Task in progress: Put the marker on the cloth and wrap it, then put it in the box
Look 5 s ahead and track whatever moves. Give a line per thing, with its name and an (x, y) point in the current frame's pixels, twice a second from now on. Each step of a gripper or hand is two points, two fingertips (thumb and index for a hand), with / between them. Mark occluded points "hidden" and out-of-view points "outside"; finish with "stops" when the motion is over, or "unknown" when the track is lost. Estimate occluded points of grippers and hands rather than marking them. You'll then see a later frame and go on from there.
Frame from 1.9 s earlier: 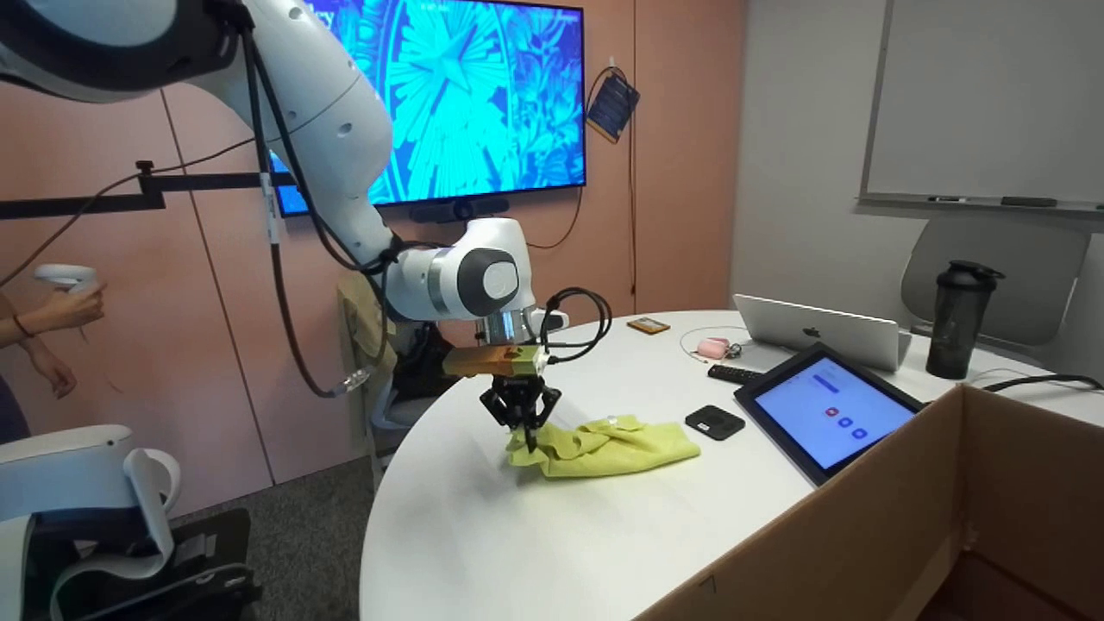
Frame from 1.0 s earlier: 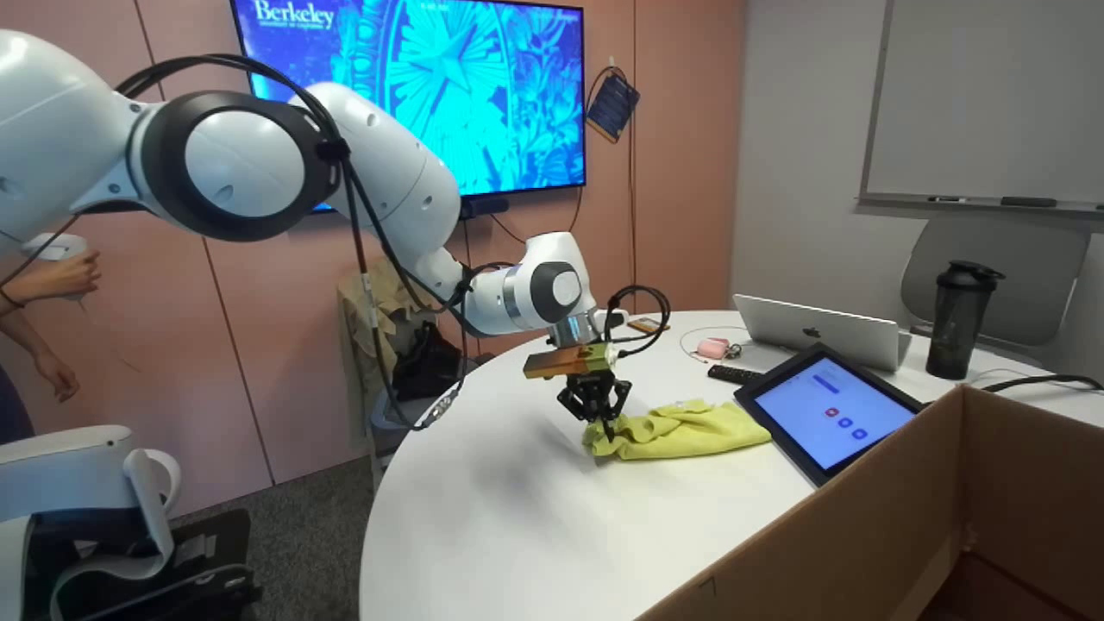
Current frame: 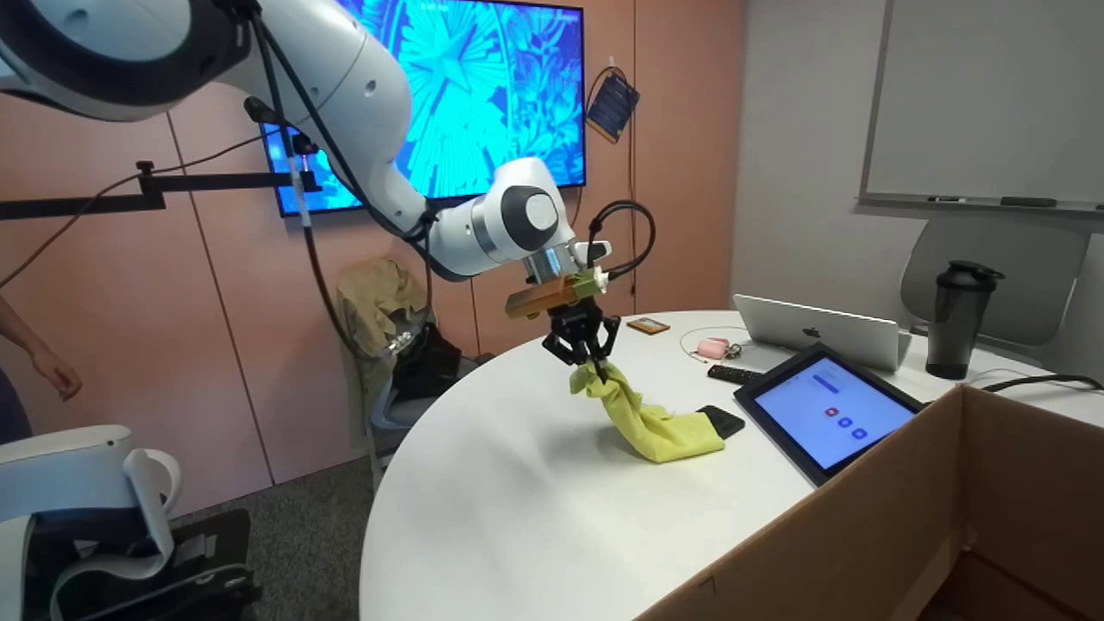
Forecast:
yellow-green cloth: (647, 417) (618, 424) (621, 427) (634, 436) (652, 448) stops
human hand with controller on the right: outside (48, 240)/(57, 255) (122, 251)/(128, 266) (159, 264)/(163, 280) (169, 278)/(169, 295) outside outside outside outside (95, 330)/(102, 340) (98, 340)/(103, 352)
gripper: (605, 381)/(599, 382) (579, 388)/(573, 390) (587, 397)/(581, 399) (615, 407)/(609, 408) (629, 426)/(617, 427) (643, 421)/(613, 423) (651, 379)/(606, 381) (644, 383)/(598, 382) (638, 404)/(589, 397) (653, 443)/(603, 432) (659, 455)/(610, 444)

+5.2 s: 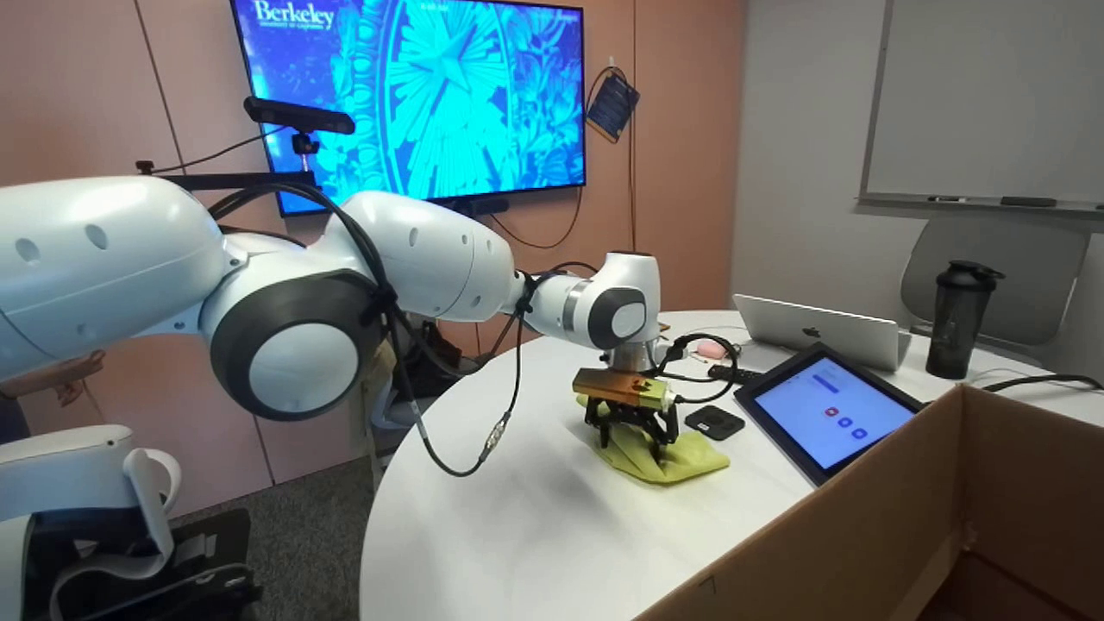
yellow-green cloth: (656, 447) (659, 451) (670, 449) (718, 405) (804, 363) (921, 388) (1003, 466) (1009, 514) hidden hidden hidden
gripper: (658, 462)/(609, 451) (655, 476)/(624, 467) (661, 473)/(652, 471) (704, 408)/(703, 407) (780, 367)/(778, 367) (910, 407)/(906, 406) (1037, 507)/(1035, 506) (1041, 582)/(1037, 571) (950, 526)/(950, 518) (807, 354)/(789, 363) (616, 198)/(603, 226)

